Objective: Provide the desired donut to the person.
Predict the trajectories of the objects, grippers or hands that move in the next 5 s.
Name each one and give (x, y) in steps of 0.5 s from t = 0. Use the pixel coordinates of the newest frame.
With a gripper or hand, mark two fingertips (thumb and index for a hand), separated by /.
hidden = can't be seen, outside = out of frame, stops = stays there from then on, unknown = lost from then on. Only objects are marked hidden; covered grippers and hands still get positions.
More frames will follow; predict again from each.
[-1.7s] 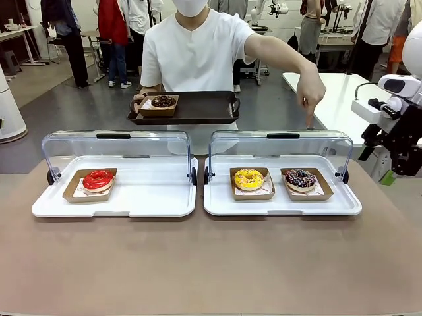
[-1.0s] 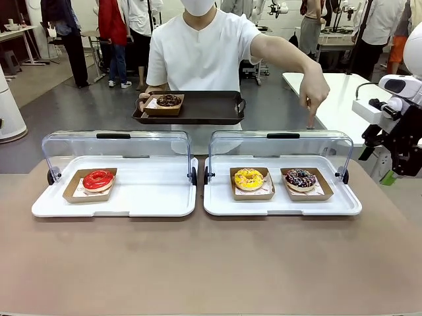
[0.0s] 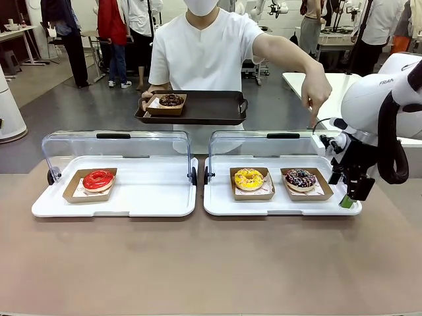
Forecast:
dark serving tray with handles: (191, 107) (192, 106) (192, 106) (192, 106) (193, 107) (193, 108) (194, 108) (196, 109) (198, 108) stops
human hand on the right: (306, 108)/(313, 127) (306, 108)/(312, 128) (307, 107)/(311, 128) (307, 108)/(311, 126) (307, 109)/(311, 124) (307, 110)/(311, 121) (284, 99)/(292, 109) (252, 95)/(255, 113) (245, 96)/(249, 112) stops
robot's right gripper: (333, 185)/(344, 207) (333, 185)/(343, 206) (331, 187)/(340, 209) (325, 187)/(331, 208) (325, 185)/(330, 206) (321, 184)/(326, 205) (320, 186)/(325, 206) (320, 198)/(321, 200) (319, 196)/(320, 202) (318, 198)/(318, 198) (316, 191)/(316, 192)

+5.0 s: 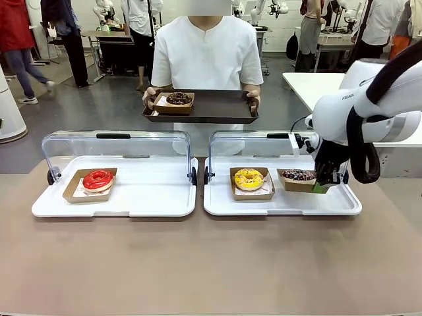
chocolate donut with multicolored sprinkles in a paper box: (305, 180) (312, 175) (317, 157) (318, 147) (317, 146) (317, 145) (317, 145) (315, 138) (305, 106) (265, 80) (241, 86)
chocolate donut with golden crumbs in a paper box: (174, 103) (175, 102) (174, 102) (172, 105) (170, 111) (168, 117) (167, 119) stops
dark serving tray with handles: (200, 106) (201, 105) (201, 105) (201, 108) (201, 114) (201, 120) stops
human hand on the left: (155, 93)/(152, 107) (158, 92)/(152, 106) (157, 92)/(150, 107) (155, 95)/(147, 111) (152, 100)/(144, 117) (150, 105)/(141, 123) (148, 106)/(139, 125) stops
human hand on the right: (247, 95)/(252, 110) (248, 94)/(253, 109) (249, 93)/(255, 109) (251, 95)/(257, 112) (253, 100)/(260, 117) (256, 104)/(263, 122) stops
robot's right gripper: (316, 191)/(316, 192) (326, 183)/(327, 184) (335, 167)/(336, 167) (336, 152)/(336, 152) (336, 152)/(336, 152) (336, 152)/(336, 153) (336, 152)/(336, 153) (336, 152)/(336, 153) (325, 109)/(326, 110) (282, 79)/(282, 79) (253, 89)/(253, 89)

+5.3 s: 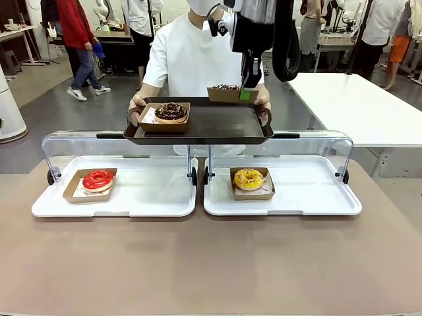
chocolate donut with multicolored sprinkles in a paper box: (233, 94) (229, 110) (232, 117) (233, 118) (233, 120) (231, 120) (229, 120) (231, 113) (237, 103) (258, 96) (283, 90)
chocolate donut with golden crumbs in a paper box: (164, 117) (164, 115) (164, 115) (164, 115) (164, 117) (163, 117) (161, 117) (167, 112) (177, 103) (208, 100) (244, 98)
dark serving tray with handles: (198, 120) (198, 118) (198, 119) (198, 119) (198, 120) (197, 120) (195, 120) (200, 114) (208, 105) (233, 101) (262, 97)
human hand on the left: (146, 104)/(136, 122) (146, 103)/(136, 121) (146, 103)/(136, 121) (145, 103)/(136, 122) (144, 105)/(136, 123) (143, 105)/(135, 123) (142, 105)/(133, 123) (146, 101)/(139, 118) (154, 95)/(150, 111) (181, 95)/(183, 109) (214, 96)/(222, 107)
human hand on the right: (255, 102)/(262, 122) (255, 101)/(262, 120) (255, 101)/(262, 120) (255, 102)/(262, 121) (255, 103)/(262, 122) (252, 102)/(260, 122) (250, 102)/(259, 121) (250, 97)/(260, 114) (251, 89)/(261, 103) (250, 85)/(261, 95) (255, 81)/(265, 88)
robot's right gripper: (243, 100)/(243, 100) (241, 116)/(241, 117) (244, 124)/(244, 124) (243, 112)/(247, 130) (242, 112)/(246, 129) (242, 110)/(246, 129) (247, 112)/(254, 130) (314, 110)/(331, 132) (386, 115)/(403, 142) (376, 129)/(390, 156) (377, 128)/(391, 155)

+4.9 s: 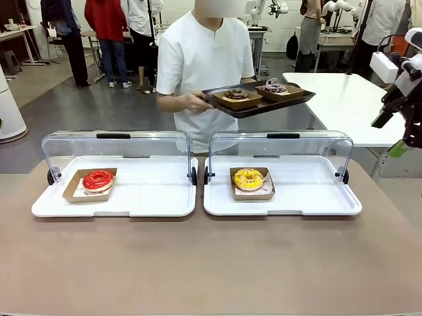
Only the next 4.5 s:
chocolate donut with multicolored sprinkles in a paper box: (279, 92) (299, 85) (316, 89) (334, 93) (349, 98) (356, 104) stops
chocolate donut with golden crumbs in a paper box: (237, 99) (273, 93) (305, 99) (337, 104) (361, 112) (370, 118) stops
dark serving tray with handles: (257, 98) (282, 92) (307, 96) (331, 101) (351, 107) (360, 113) stops
human hand on the left: (206, 96)/(214, 108) (245, 93)/(255, 103) (284, 101)/(294, 109) (323, 108)/(332, 114) (356, 118)/(363, 124) (370, 127)/(374, 134) stops
human hand on the right: (249, 82)/(260, 90) (276, 74)/(284, 78) (292, 80)/(296, 84) (308, 85)/(309, 90) (324, 92)/(321, 97) (333, 98)/(329, 102) stops
robot's right gripper: (376, 129)/(390, 155) (376, 125)/(388, 151) (406, 100)/outside outside (412, 141)/outside (416, 141)/outside stops

